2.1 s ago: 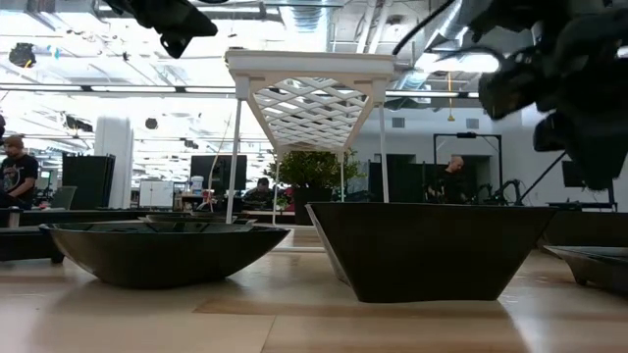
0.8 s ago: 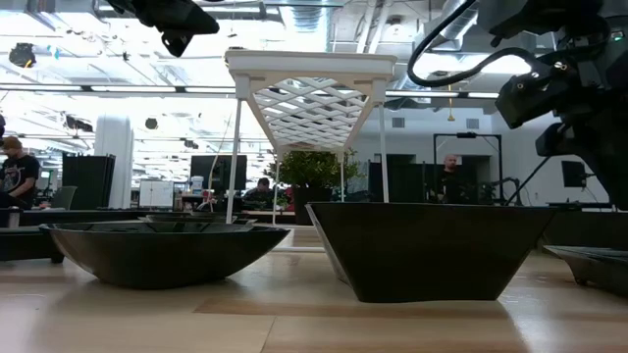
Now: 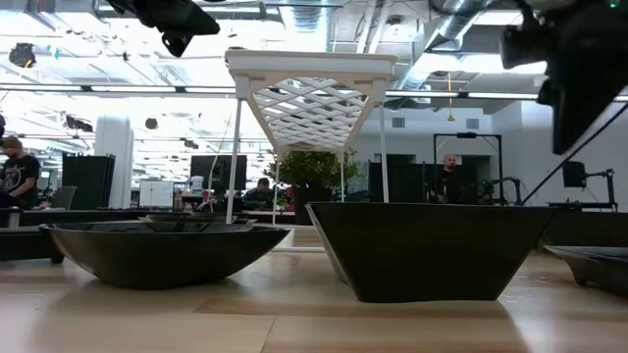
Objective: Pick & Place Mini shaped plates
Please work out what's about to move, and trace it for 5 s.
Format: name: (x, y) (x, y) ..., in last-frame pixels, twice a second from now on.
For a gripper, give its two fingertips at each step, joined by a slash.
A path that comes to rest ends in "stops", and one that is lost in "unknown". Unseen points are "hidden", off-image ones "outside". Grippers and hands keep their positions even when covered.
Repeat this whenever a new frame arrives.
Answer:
small black square bowl: (592, 232) (592, 232) (592, 232) (592, 232) (592, 232) (574, 185) (491, 72) (377, 5) (332, 22) (323, 63) (314, 103)
robot's left gripper: (219, 66)/(218, 64) (219, 66)/(218, 65) (219, 67)/(219, 65) (219, 66)/(219, 65) (220, 67)/(219, 66) (220, 67)/(219, 66) (220, 67)/(219, 66) (222, 78)/(222, 77) (216, 88)/(217, 88) stops
robot's right gripper: (564, 153)/(559, 156) (589, 173)/(582, 175) (610, 208)/(596, 207) outside/(616, 225) (619, 225)/(616, 225) (593, 170)/(593, 170) (502, 51)/(502, 51) (391, 12)/(391, 12) (339, 51)/(339, 51) (326, 86)/(326, 86) (333, 93)/(333, 93)

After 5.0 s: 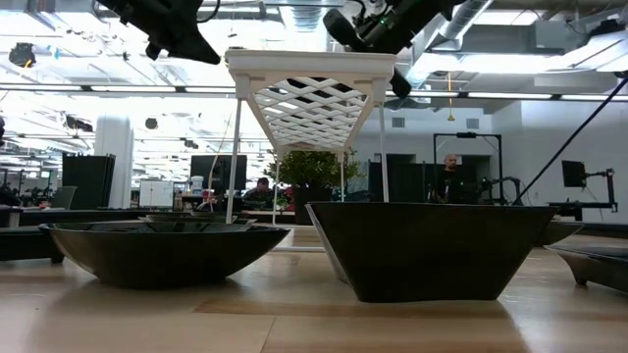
robot's left gripper: (217, 89)/(218, 88) (220, 87)/(221, 87) (220, 87)/(221, 87) (224, 83)/(225, 82) (212, 95)/(212, 94) (191, 101)/(191, 101) (177, 88)/(176, 87) (167, 61)/(166, 61) (179, 56)/(178, 55) (142, 58)/(141, 57) (104, 40)/(101, 37)
robot's right gripper: (333, 93)/(333, 93) (333, 93)/(333, 93) (332, 93)/(335, 96) (329, 81)/(334, 85) (354, 37)/(355, 40) (404, 22)/(401, 26) outside (497, 22)/(476, 39) outside (562, 2)/(520, 24) (440, 65)/(408, 86)

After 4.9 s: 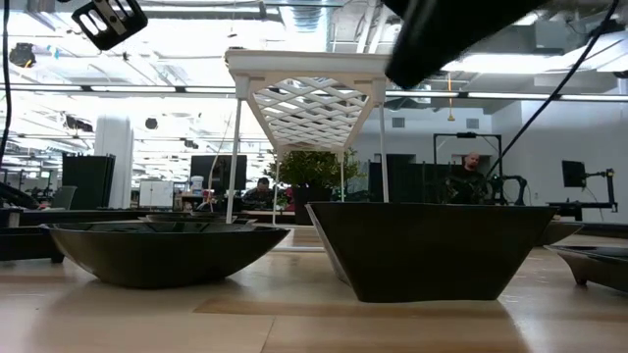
black square bowl: (430, 250) (430, 250) (430, 250) (430, 250) (426, 246) (403, 182) (367, 0) hidden hidden (310, 89) (312, 99)
robot's left gripper: (106, 40)/(104, 38) (104, 40)/(101, 36) (102, 35)/(99, 32) (102, 31)/(99, 27) (102, 29)/(99, 26) (103, 28)/(100, 25) (87, 17)/(83, 14) outside (189, 2)/(188, 1) (213, 62)/(213, 61) (219, 80)/(220, 79)
robot's right gripper: (442, 39)/(413, 63) (460, 99)/(415, 118) (478, 117)/(427, 132) (479, 204)/(431, 200) (460, 206)/(449, 205) (432, 102)/(432, 103) outside outside outside (311, 72)/(311, 72) (306, 97)/(306, 97)

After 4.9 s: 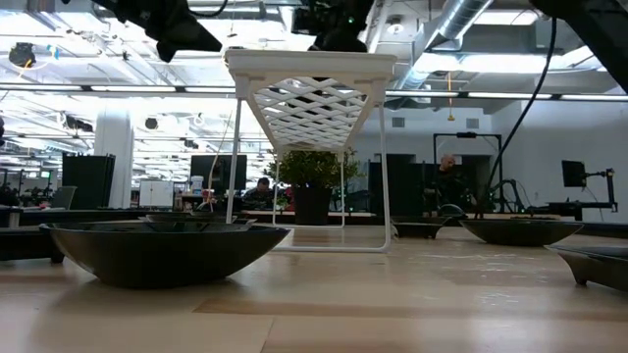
robot's left gripper: (220, 79)/(220, 79) (219, 80)/(219, 80) (214, 90)/(214, 90) (211, 91)/(211, 90) (200, 98)/(200, 98) stops
robot's right gripper: (308, 100)/(308, 100) (305, 96)/(305, 96) (315, 93)/(311, 92) (371, 81)/(370, 82) (406, 89)/(409, 89) (411, 149)/(416, 149) (405, 188)/(408, 192) (410, 204)/(414, 207) (423, 212)/(432, 216) (429, 225)/(438, 230) (428, 226)/(435, 230)

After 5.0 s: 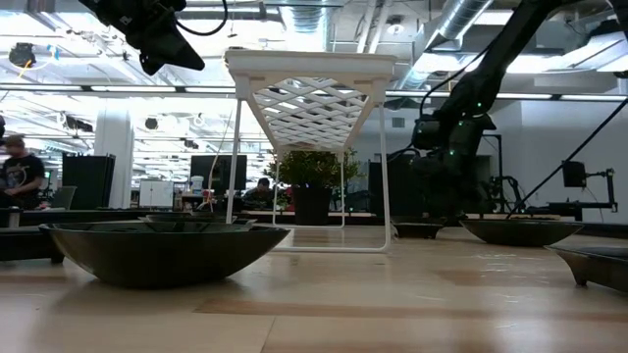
shallow black mini plate: (420, 224) (419, 220) (412, 203) (402, 157) (393, 111) (371, 85) (346, 64) (322, 43) (323, 65) (325, 86) (320, 100)
robot's left gripper: (203, 99)/(203, 99) (203, 99)/(203, 99) (202, 100)/(202, 99) (202, 100)/(202, 99) (203, 99)/(203, 98) (203, 99)/(203, 98) (204, 97)/(204, 97) (204, 92)/(204, 91) (195, 68)/(195, 67) (197, 53)/(197, 51) (200, 55)/(200, 54)
robot's right gripper: (428, 226)/(435, 230) (430, 227)/(431, 227) (420, 197)/(420, 197) (406, 114)/(406, 114) (406, 110)/(406, 110) (380, 84)/(380, 84) (363, 75)/(363, 75) (350, 63)/(350, 63) (353, 37)/(353, 37) (350, 88)/(350, 88) (331, 109)/(331, 109)

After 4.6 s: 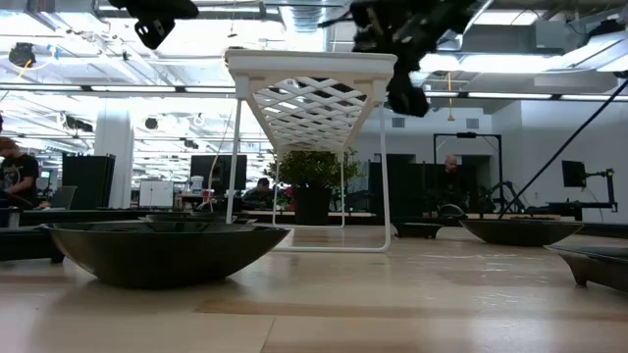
shallow black mini plate: (325, 90) (319, 103) (313, 116) stops
robot's left gripper: (198, 54)/(198, 53) (200, 55)/(200, 54) (200, 55)/(200, 54) (200, 55)/(200, 54) (200, 56)/(199, 55) (200, 56)/(199, 55) (199, 63)/(198, 62) (188, 136)/(191, 134) (203, 180)/(207, 178) (207, 200)/(210, 197) (198, 215)/(202, 213)
robot's right gripper: (353, 101)/(353, 101) (327, 112)/(327, 112) (328, 116)/(328, 116) (332, 121)/(333, 123) (330, 118)/(335, 126) (327, 101)/(335, 117) (348, 85)/(356, 97) (377, 1)/(384, 13) outside outside outside

